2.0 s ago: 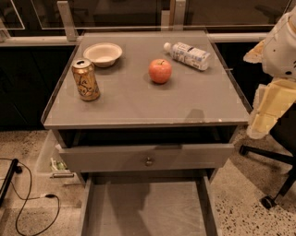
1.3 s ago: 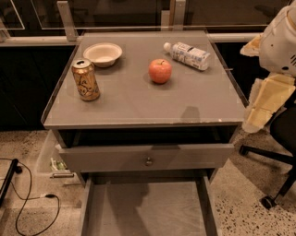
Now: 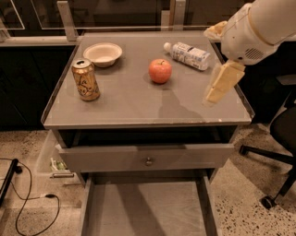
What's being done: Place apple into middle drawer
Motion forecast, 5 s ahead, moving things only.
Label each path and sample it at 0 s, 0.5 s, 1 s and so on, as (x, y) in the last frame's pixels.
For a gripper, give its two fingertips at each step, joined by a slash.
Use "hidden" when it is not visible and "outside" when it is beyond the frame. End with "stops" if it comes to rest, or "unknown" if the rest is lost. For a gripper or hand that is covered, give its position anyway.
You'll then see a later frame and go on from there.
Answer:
robot gripper with yellow fingers: (207, 104)/(205, 34) (191, 99)/(195, 38) (181, 95)/(188, 40) (174, 92)/(184, 40) (166, 88)/(180, 40) (163, 84)/(176, 41) (161, 83)/(173, 47) (159, 83)/(171, 49) (157, 85)/(167, 53) (156, 80)/(164, 58) (155, 79)/(163, 59)

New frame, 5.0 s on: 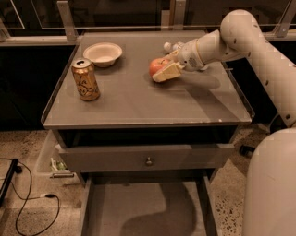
red apple: (160, 70) (161, 70) (168, 76) (179, 86) (191, 96) (197, 101) (197, 102) (203, 124) (214, 159) (204, 168) (199, 171)
robot gripper with yellow fingers: (155, 79)/(163, 59) (156, 78)/(163, 59) (163, 86)/(171, 64) (173, 98)/(181, 73) (184, 110)/(191, 82) (190, 115)/(197, 86) (190, 118)/(197, 88) (195, 140)/(202, 107) (206, 177)/(214, 142) (197, 184)/(202, 153) (193, 187)/(198, 156)

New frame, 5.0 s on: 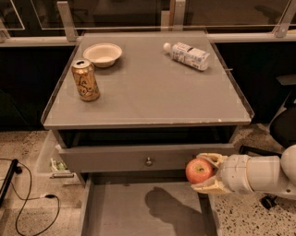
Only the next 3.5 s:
red apple: (199, 171) (193, 189) (186, 208) (184, 209) (177, 210) (170, 210) (164, 211) (165, 212)
robot gripper with yellow fingers: (193, 187)/(198, 156) (188, 204)/(193, 175) (183, 222)/(186, 195) (181, 223)/(184, 196) (174, 224)/(177, 198) (167, 223)/(171, 198) (160, 224)/(165, 199) (161, 224)/(166, 200)

